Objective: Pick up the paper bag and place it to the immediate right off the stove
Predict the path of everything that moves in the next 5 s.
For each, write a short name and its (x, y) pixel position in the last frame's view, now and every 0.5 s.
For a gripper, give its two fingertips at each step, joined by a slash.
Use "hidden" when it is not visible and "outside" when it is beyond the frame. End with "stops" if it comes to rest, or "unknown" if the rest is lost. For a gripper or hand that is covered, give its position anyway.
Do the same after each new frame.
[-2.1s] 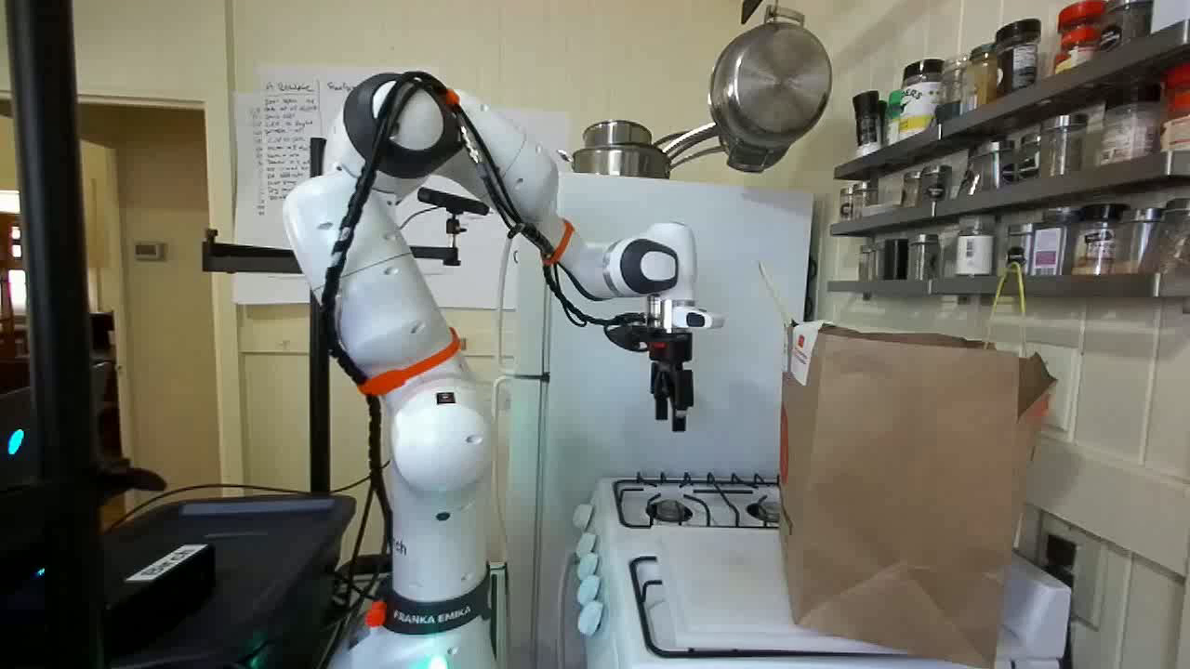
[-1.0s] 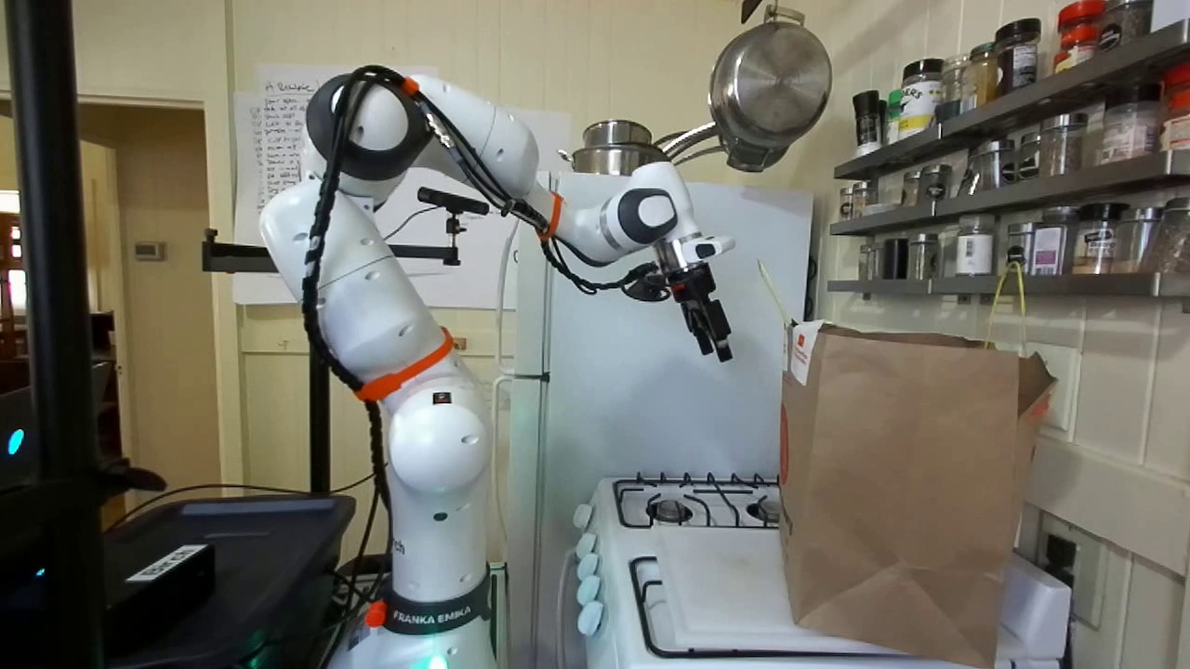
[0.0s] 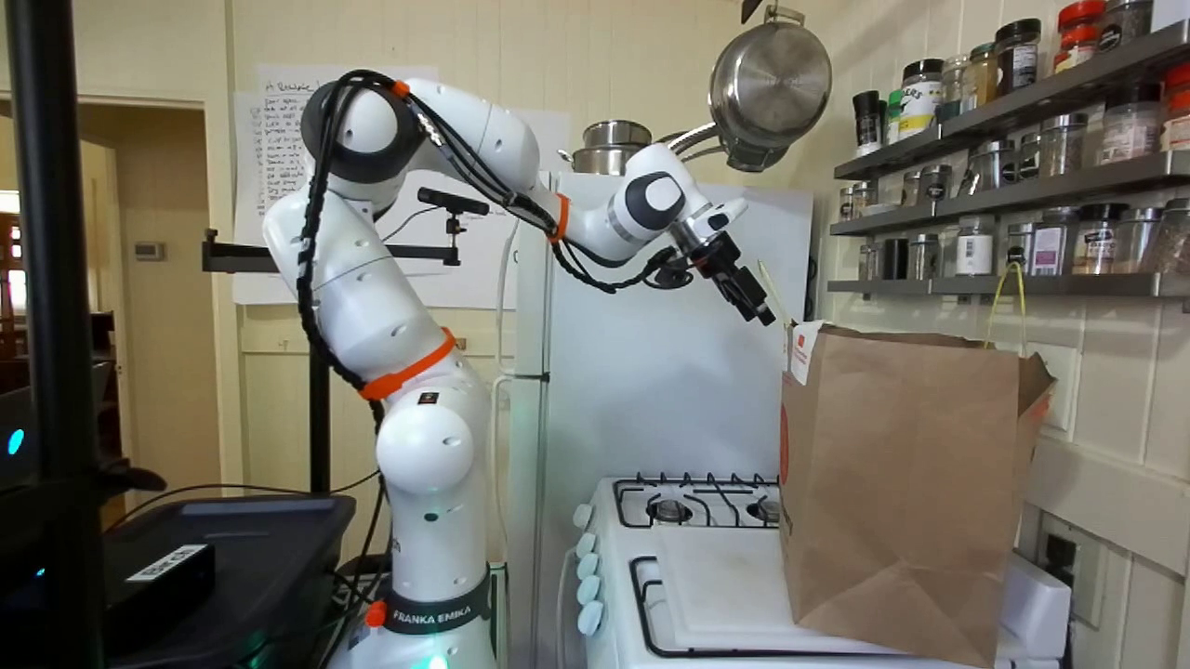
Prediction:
brown paper bag: (904, 489) (904, 489) (904, 489) (904, 489) (904, 489) (904, 489) (904, 489) (904, 488) (904, 473) (902, 463) (862, 446)
gripper: (771, 323)/(753, 320) (776, 322)/(759, 320) (790, 286)/(779, 284) (789, 270)/(785, 270) (782, 260)/(783, 260) (789, 268)/(790, 268) (797, 286)/(799, 287) (803, 278)/(803, 278) (807, 249)/(807, 249) (812, 231)/(813, 231) (832, 193)/(832, 192)

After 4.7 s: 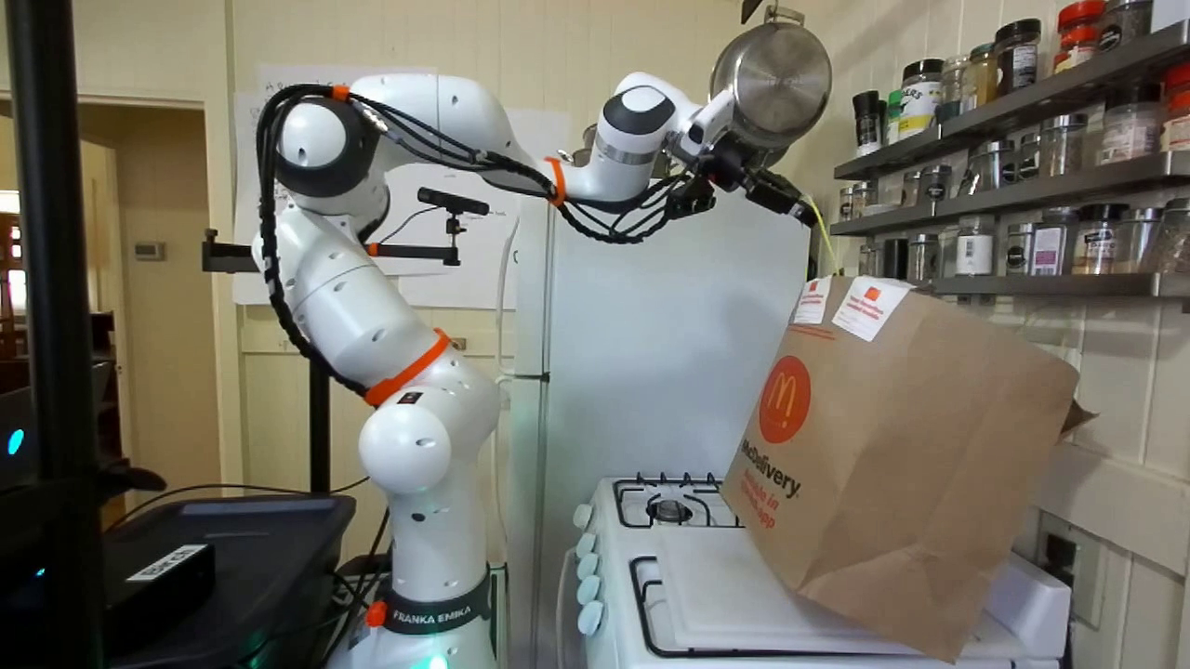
brown paper bag: (900, 459) (843, 439) (883, 425) (917, 424) (866, 439) (873, 431) (912, 433) (970, 473) (1009, 509) (1021, 538) (1034, 567)
gripper: (819, 221)/(819, 221) (836, 182)/(836, 182) (847, 154)/(848, 153) (873, 105)/(874, 105) (891, 94)/(892, 94) (891, 96)/(892, 95) (926, 81)/(927, 81) (994, 49)/(995, 49) (1043, 75)/(1043, 76) (1076, 89)/(1076, 91) (1099, 136)/(1099, 138)

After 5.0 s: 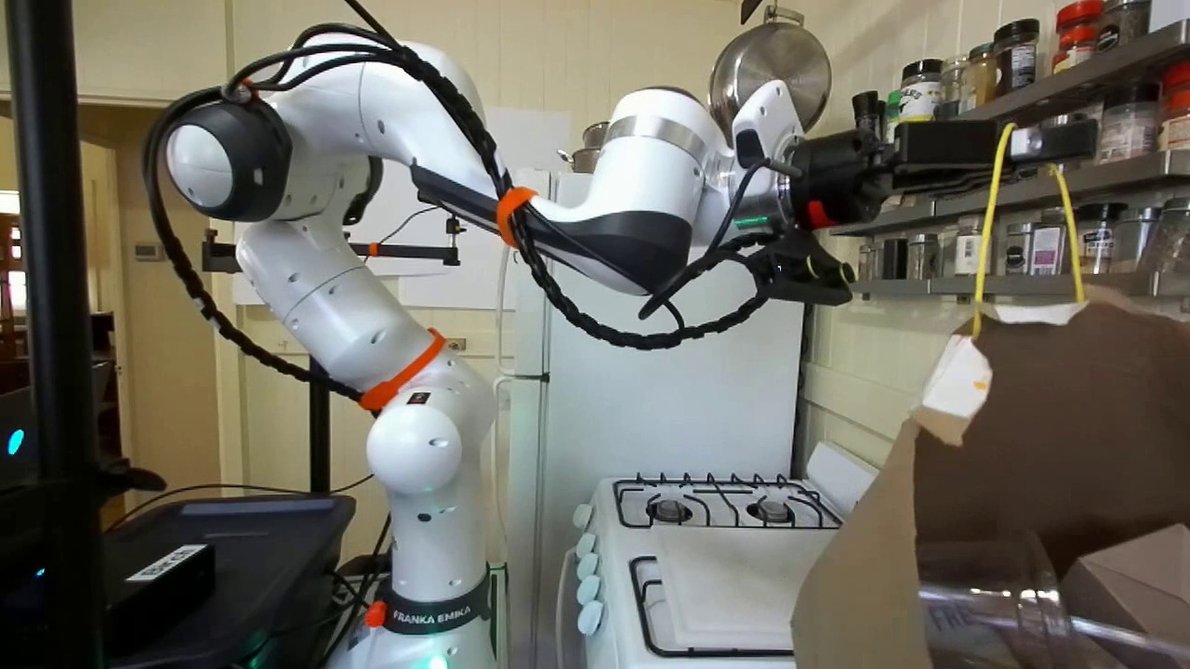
brown paper bag: (1034, 567) (1003, 614) (1019, 644) (1057, 659) (1043, 666) (1073, 667) (1070, 667) (1075, 667) hidden hidden hidden
gripper: (1099, 136)/(1099, 138) (1096, 231)/(1096, 231) (1138, 297)/(1138, 298) (1150, 319)/(1150, 320) (1164, 412)/(1165, 413) (1164, 502)/(1165, 502) (1169, 584)/(1169, 584) outside outside outside outside

